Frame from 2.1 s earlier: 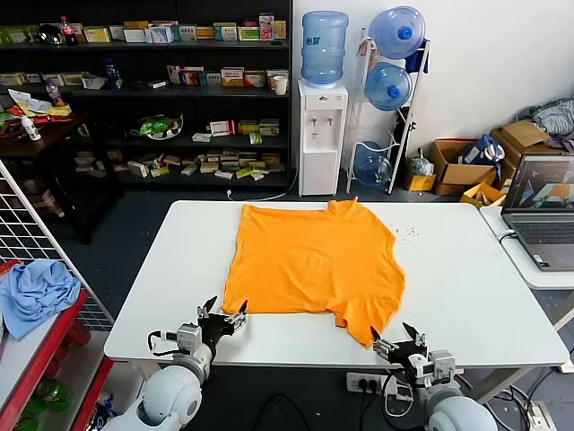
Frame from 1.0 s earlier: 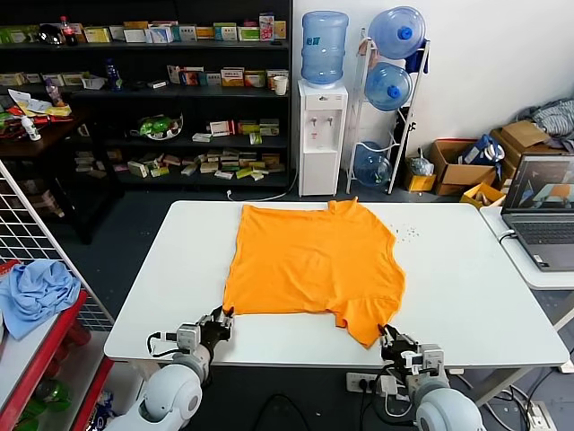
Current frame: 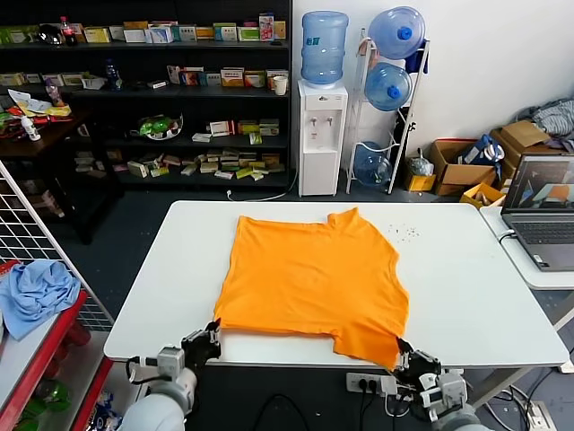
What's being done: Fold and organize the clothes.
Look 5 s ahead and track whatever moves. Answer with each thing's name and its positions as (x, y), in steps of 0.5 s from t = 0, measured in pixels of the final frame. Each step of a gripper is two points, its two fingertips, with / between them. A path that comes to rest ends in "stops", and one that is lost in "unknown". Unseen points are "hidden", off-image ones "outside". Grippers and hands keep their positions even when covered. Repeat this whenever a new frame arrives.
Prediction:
orange T-shirt: (316, 284) (316, 279) (316, 263) (316, 263) (316, 263) (316, 263) (316, 263) (316, 264) (321, 267) (324, 271) (324, 271)
robot's left gripper: (218, 319)/(220, 319) (221, 304)/(223, 304) (222, 286)/(224, 286) (224, 274)/(229, 275) (207, 287)/(231, 289) (203, 298)/(234, 299) (207, 293)/(235, 292) (215, 295)/(225, 295) (219, 311)/(221, 311) (224, 309)/(237, 309) (215, 290)/(242, 291)
robot's right gripper: (401, 341)/(398, 342) (400, 311)/(398, 312) (401, 280)/(399, 281) (395, 272)/(388, 274) (413, 285)/(388, 293) (412, 302)/(390, 311) (405, 308)/(400, 309) (410, 304)/(408, 305) (417, 310)/(414, 311) (414, 321)/(411, 321) (413, 321)/(411, 322)

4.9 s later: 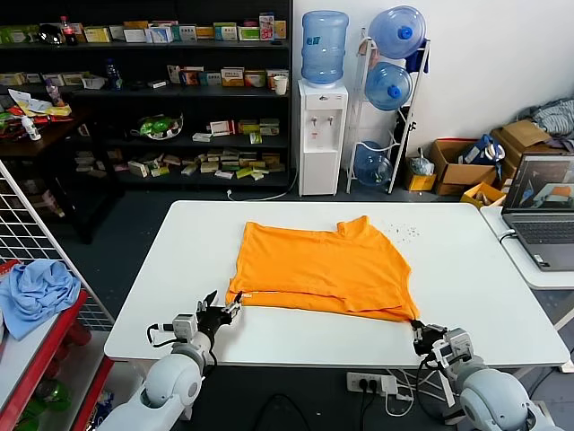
orange T-shirt: (324, 271) (324, 271) (322, 277) (320, 283) stops
robot's left gripper: (216, 292)/(242, 293) (217, 292)/(230, 292) (224, 304)/(225, 304) (224, 321)/(226, 321) (227, 314)/(238, 315) (218, 296)/(248, 299) (223, 259)/(253, 264) (227, 238)/(255, 242) (228, 239)/(255, 241) (234, 245)/(250, 246) (241, 251)/(242, 251)
robot's right gripper: (413, 321)/(410, 322) (413, 319)/(410, 320) (415, 319)/(412, 320) (414, 328)/(412, 329) (429, 336)/(418, 341) (439, 305)/(408, 314) (430, 257)/(399, 262) (404, 233)/(377, 235) (392, 241)/(367, 243) (381, 246)/(371, 247) (376, 247)/(374, 247)

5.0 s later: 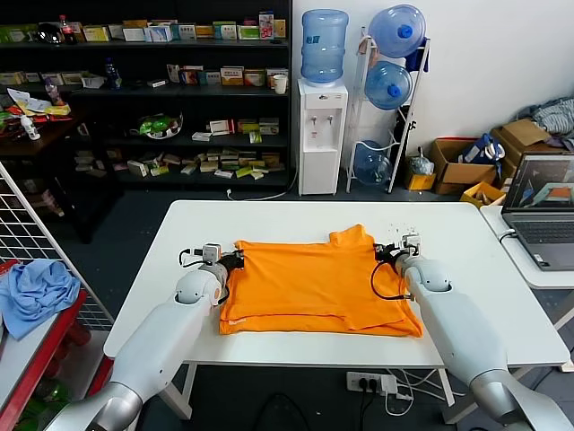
orange T-shirt: (317, 286) (317, 289) (318, 294) (319, 301) (320, 307) (320, 307) (311, 306) (286, 302) (255, 295) (267, 295) (278, 297)
robot's left gripper: (241, 251)/(242, 251) (234, 253)/(236, 253) (225, 267)/(226, 267) (229, 297)/(232, 298) (216, 295)/(236, 298) (220, 305)/(241, 306) (231, 305)/(234, 305) (191, 285)/(193, 285) (165, 270)/(168, 270) (229, 273)/(232, 273) (279, 280)/(281, 280)
robot's right gripper: (376, 247)/(374, 247) (384, 243)/(382, 243) (402, 273)/(399, 273) (405, 307)/(401, 308) (413, 310)/(389, 317) (416, 308)/(383, 317) (415, 303)/(382, 312) (415, 285)/(381, 292) (415, 281)/(381, 287) (419, 277)/(385, 282) (418, 276)/(385, 281)

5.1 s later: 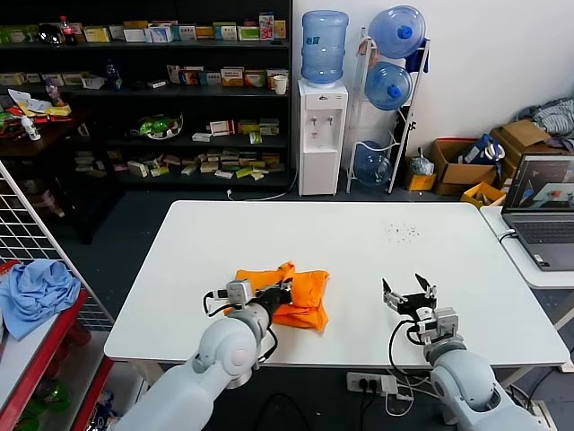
orange T-shirt: (280, 297) (281, 298) (281, 298) (281, 298) (281, 298) (281, 298) (278, 298) (242, 293) (173, 283) (106, 275) (99, 272)
robot's left gripper: (288, 280)/(290, 280) (302, 279)/(317, 276) (261, 272)/(291, 270) (227, 280)/(254, 284) (226, 291)/(251, 294) (230, 293)/(252, 295) (242, 297)/(249, 298) (215, 293)/(218, 293) (142, 277)/(145, 278) (68, 258)/(71, 259) (70, 249)/(73, 251)
robot's right gripper: (418, 277)/(385, 281) (416, 275)/(383, 280) (412, 274)/(379, 281) (408, 276)/(376, 286) (403, 275)/(372, 286) (401, 274)/(370, 285) (398, 273)/(366, 284) (393, 271)/(361, 283) (384, 271)/(353, 283) (379, 272)/(348, 283) (380, 274)/(349, 284)

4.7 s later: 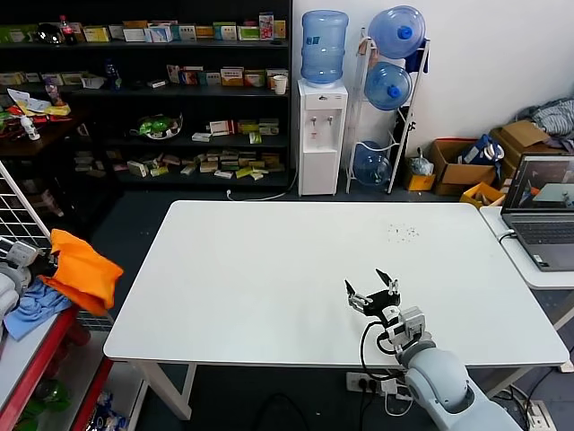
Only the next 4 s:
orange T-shirt: (82, 273) (111, 272) (143, 277) (177, 286) (232, 288) (264, 287) (296, 286) stops
robot's left gripper: (54, 250)/(58, 252) (96, 252)/(100, 254) (155, 261)/(158, 262) (208, 278)/(211, 279) (266, 280)/(269, 281) (315, 273)/(320, 273) (313, 263)/(337, 261) (240, 276)/(272, 282) (198, 281)/(231, 289)
robot's right gripper: (379, 272)/(347, 283) (383, 274)/(351, 284) (387, 276)/(355, 286) (390, 276)/(358, 287) (400, 273)/(368, 285) (412, 270)/(380, 280) (416, 272)/(384, 282) (422, 270)/(389, 279) (425, 268)/(391, 275)

